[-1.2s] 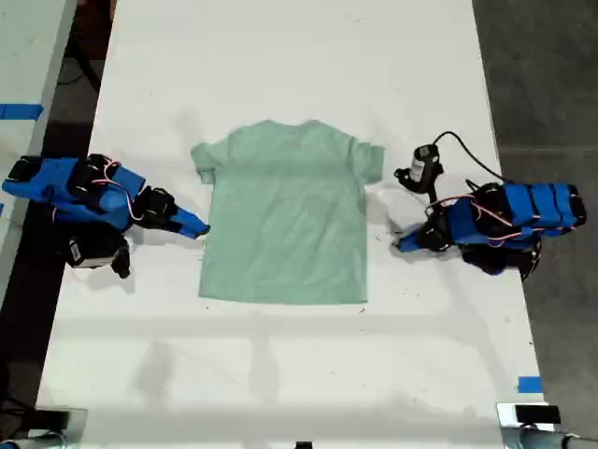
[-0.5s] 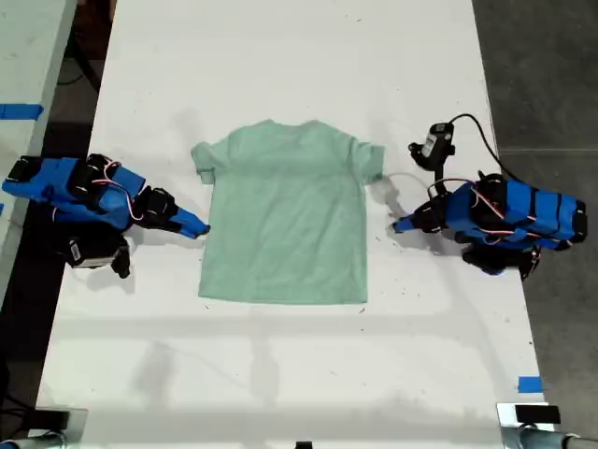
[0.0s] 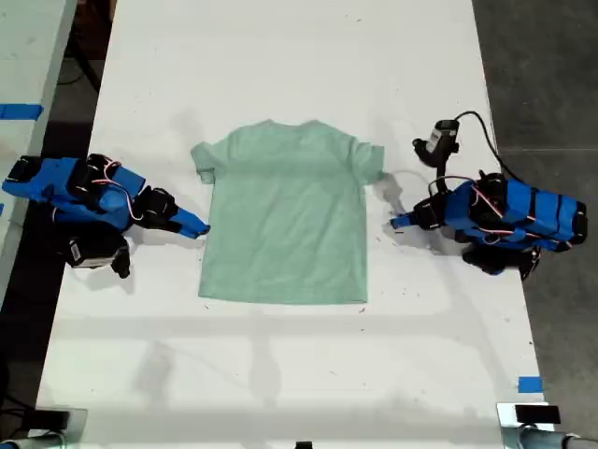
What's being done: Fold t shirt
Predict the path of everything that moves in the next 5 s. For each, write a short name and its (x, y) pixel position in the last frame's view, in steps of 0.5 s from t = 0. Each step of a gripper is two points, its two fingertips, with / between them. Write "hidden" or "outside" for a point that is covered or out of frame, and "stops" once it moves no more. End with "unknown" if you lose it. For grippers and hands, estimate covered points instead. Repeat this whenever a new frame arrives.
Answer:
robot's right gripper: (402, 221)/(397, 222) (405, 152)/(392, 147) (387, 150)/(377, 144) (371, 133)/(369, 132) (303, 158)/(301, 158) (353, 147)/(346, 147) (388, 201)/(387, 201) (402, 207)/(401, 207) stops

